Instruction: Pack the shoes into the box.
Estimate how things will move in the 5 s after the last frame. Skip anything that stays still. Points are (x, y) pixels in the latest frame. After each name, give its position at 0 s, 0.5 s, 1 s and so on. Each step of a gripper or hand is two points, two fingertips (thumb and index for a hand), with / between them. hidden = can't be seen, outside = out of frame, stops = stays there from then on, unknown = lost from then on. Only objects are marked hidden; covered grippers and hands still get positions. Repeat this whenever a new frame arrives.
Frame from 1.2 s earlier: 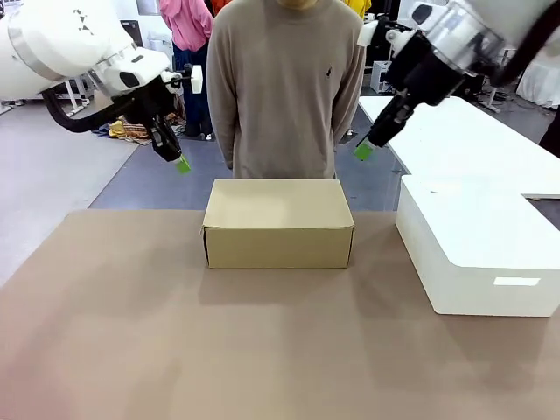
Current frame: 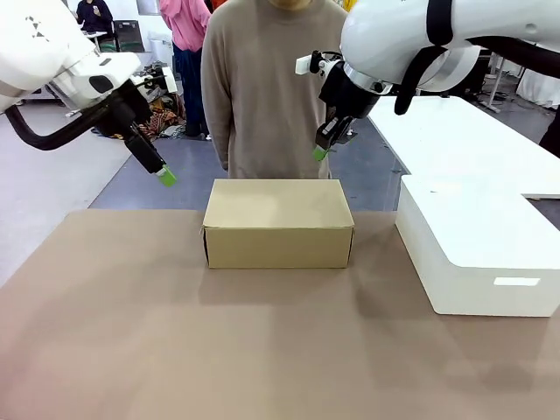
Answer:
robot's left gripper: (171, 181)/(163, 164) (173, 181)/(165, 163) (175, 170)/(161, 153) (164, 169)/(144, 152) stops
robot's right gripper: (318, 154)/(318, 154) (317, 154)/(316, 155) (314, 155)/(314, 155) (299, 160)/(299, 161) (285, 170)/(285, 170) (285, 180)/(284, 180) (285, 184)/(285, 185) (284, 170)/(284, 170) (291, 172)/(291, 172) (310, 175)/(308, 176) (367, 166)/(347, 182)

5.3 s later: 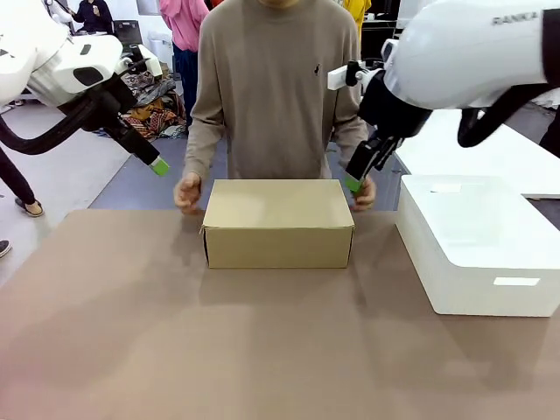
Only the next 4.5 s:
brown cardboard shoe box: (278, 224) (278, 224) (303, 170) (374, 92) (410, 121) (447, 149) (454, 155) stops
hand on the left: (191, 183)/(189, 204) (212, 190)/(204, 217) (233, 136)/(227, 170) (329, 67)/(346, 108) (384, 108)/(399, 138) (439, 149)/(452, 167) (441, 158)/(457, 167) (304, 207)/(300, 220) (267, 211)/(260, 224) (274, 213)/(267, 227)
hand on the right: (364, 185)/(357, 201) (341, 191)/(353, 218) (355, 136)/(372, 162) outside outside outside outside (359, 182)/(354, 192) (361, 193)/(361, 203) (359, 197)/(357, 205)
robot's right gripper: (377, 168)/(352, 187) (398, 179)/(369, 202) stops

